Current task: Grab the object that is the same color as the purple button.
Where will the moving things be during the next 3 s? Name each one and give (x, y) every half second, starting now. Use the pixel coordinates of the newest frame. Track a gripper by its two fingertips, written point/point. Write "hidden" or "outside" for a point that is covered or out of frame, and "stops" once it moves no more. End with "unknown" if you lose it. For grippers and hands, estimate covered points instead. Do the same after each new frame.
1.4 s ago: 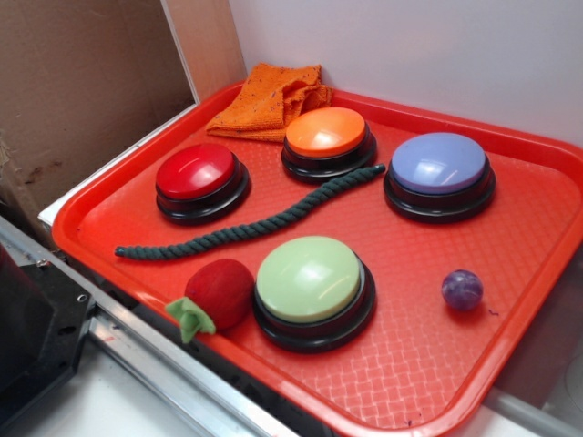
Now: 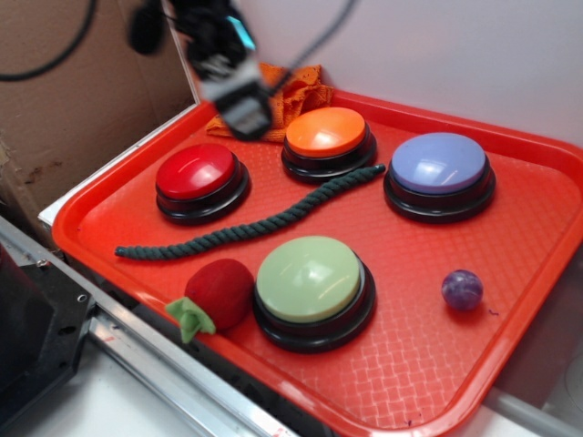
purple marbled ball: (462, 290) (462, 290) (462, 290) (459, 289) (446, 284) (433, 279) (360, 163)
robot's right gripper: (255, 62)/(267, 118) (391, 161)/(399, 221) (458, 233)/(448, 306) (477, 272)/(461, 346) (488, 294)/(474, 359) (477, 297)/(472, 343) (389, 189)/(410, 231)

